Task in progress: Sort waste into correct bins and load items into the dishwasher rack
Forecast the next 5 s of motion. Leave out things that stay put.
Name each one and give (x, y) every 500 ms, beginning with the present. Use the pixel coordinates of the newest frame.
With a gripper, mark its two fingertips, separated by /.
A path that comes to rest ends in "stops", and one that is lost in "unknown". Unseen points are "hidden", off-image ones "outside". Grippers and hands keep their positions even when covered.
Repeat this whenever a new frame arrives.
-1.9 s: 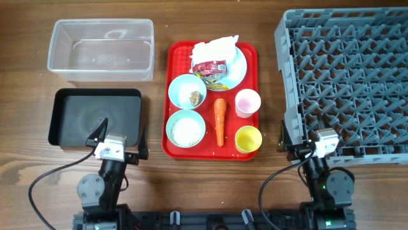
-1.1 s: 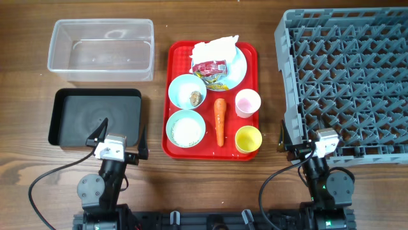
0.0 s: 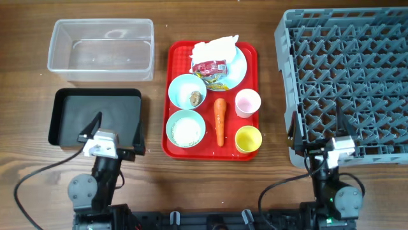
white crumpled napkin: (215, 49) (215, 49) (215, 49) (216, 51) hidden (84, 60) (92, 64) stops
red wrapper: (209, 68) (209, 68) (209, 68) (216, 65) (205, 40) (136, 36) (93, 49) stops
yellow foil wrapper: (213, 81) (213, 81) (213, 81) (218, 82) (207, 63) (146, 55) (131, 55) (136, 55) stops
white spoon: hidden hidden hidden hidden (212, 68) (212, 68) (212, 68) (212, 68) (212, 68) hidden (233, 68)
robot's left gripper: (102, 113)/(139, 119) (108, 74)/(143, 77) (180, 29)/(210, 39) (208, 68)/(224, 77) (217, 54)/(218, 54) (115, 24)/(115, 24) (84, 51)/(115, 44) (162, 58)/(192, 59) (186, 69)/(217, 75) (200, 81)/(220, 89) (207, 94)/(207, 94)
robot's right gripper: (295, 112)/(336, 106) (273, 44)/(309, 31) (268, 58)/(300, 49) (269, 74)/(300, 66) (270, 75)/(301, 68) (270, 75)/(301, 68) (270, 73)/(302, 66) (271, 64)/(303, 59) (286, 49)/(319, 48) (292, 73)/(324, 76) (291, 73)/(323, 76)

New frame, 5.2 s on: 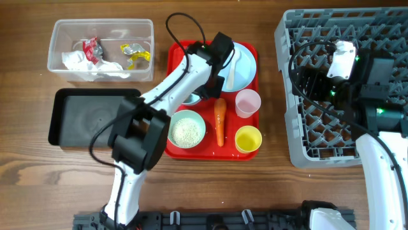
light blue bowl: (187, 88) (137, 107) (117, 127) (118, 104) (111, 95) (122, 89) (139, 82) (154, 75) hidden (186, 79) (184, 86)
brown food scrap: hidden (132, 112) (115, 132) (119, 116) hidden hidden hidden hidden (98, 116) stops
robot's left gripper: (205, 94)/(205, 94) (149, 100)/(149, 100) (128, 125)/(128, 125) (127, 99)/(127, 99) (114, 93)/(114, 93) (114, 93)/(114, 93) (117, 95)/(117, 95) (180, 77)/(180, 77) (199, 30)/(199, 30) (206, 76)/(206, 76) (191, 90)/(207, 97)

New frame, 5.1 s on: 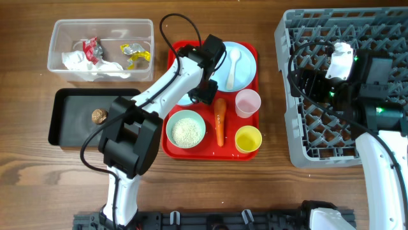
mint green bowl: (186, 128) (186, 128) (186, 128) (186, 128) (186, 128) (186, 128) (186, 127) (161, 119) (117, 108) (113, 102) (117, 97)
white rice: (186, 132) (186, 132) (186, 132) (186, 132) (186, 132) (186, 132) (186, 131) (161, 123) (115, 115) (109, 120) (115, 122)
robot's left gripper: (189, 91)/(207, 99) (175, 89)/(200, 93) (187, 114)/(208, 117) (192, 126)/(207, 128) (207, 131)/(222, 136) (204, 134)/(215, 137) (203, 130)/(209, 133) (196, 123)/(196, 123) (125, 98)/(125, 98) (115, 96)/(115, 96) (112, 89)/(112, 89)

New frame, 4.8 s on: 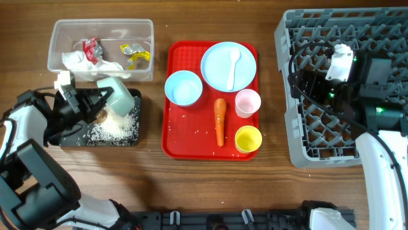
mint green bowl: (117, 96) (118, 97) (131, 98) (181, 119) (189, 122) (187, 122) (188, 120) (182, 123) stops
orange carrot: (220, 121) (220, 121) (220, 121) (220, 121) (220, 121) (220, 121) (220, 121) (220, 121) (189, 117) (151, 111) (114, 116)
robot's left gripper: (112, 90)/(112, 90) (112, 90)/(112, 90) (129, 92)/(129, 92) (200, 120)/(200, 120) (197, 124)/(212, 131) (197, 92)/(218, 97) (210, 110)/(231, 117) (211, 113)/(228, 120) (216, 122)/(222, 124) (178, 103)/(184, 103) (102, 130)/(108, 128)
robot's right gripper: (289, 77)/(320, 81) (289, 77)/(320, 81) (289, 77)/(320, 81) (289, 77)/(320, 81) (289, 77)/(320, 81) (286, 71)/(317, 73) (290, 71)/(323, 75) stops

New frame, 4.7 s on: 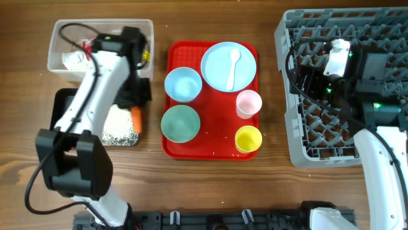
orange carrot: (135, 109) (100, 121) (85, 127) stops
robot's left gripper: (136, 109)/(143, 109) (84, 127)/(90, 124) (80, 134)/(93, 124) (121, 95)/(142, 89) (184, 89)/(214, 95) (180, 91)/(210, 95) (180, 92)/(210, 96) (180, 92)/(210, 96) (180, 92)/(210, 96) (180, 92)/(210, 96) (225, 95)/(248, 102)
robot's right gripper: (289, 73)/(322, 77) (289, 73)/(322, 77) (289, 75)/(321, 79) (289, 74)/(321, 79) (281, 72)/(310, 75) (258, 58)/(288, 57) (261, 95)/(272, 96) (259, 102)/(269, 103) (254, 97)/(264, 98) (256, 93)/(266, 94) (303, 77)/(321, 84)

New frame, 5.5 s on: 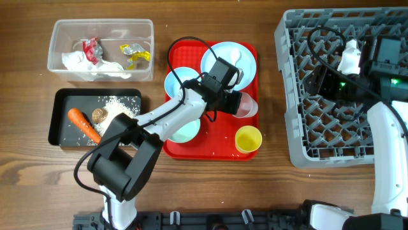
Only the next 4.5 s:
pink cup: (244, 105) (235, 80) (240, 76) (244, 72) (248, 72) (250, 71) (251, 68) (252, 67) (252, 65) (250, 63)
robot's left gripper: (236, 103)/(236, 103) (226, 80)/(226, 80) (235, 77)/(235, 77) (237, 72)/(237, 72) (242, 72)/(242, 72) (243, 68)/(243, 68) (243, 68)/(243, 68) (247, 66)/(247, 66) (248, 66)/(248, 66) (242, 62)/(242, 62)
robot's right gripper: (304, 81)/(323, 88) (292, 81)/(314, 85) (271, 83)/(281, 73) (270, 86)/(270, 72) (272, 85)/(269, 70) (255, 74)/(256, 60) (330, 18)/(328, 42) (298, 63)/(296, 56) (277, 61)/(274, 50) (257, 69)/(252, 57)

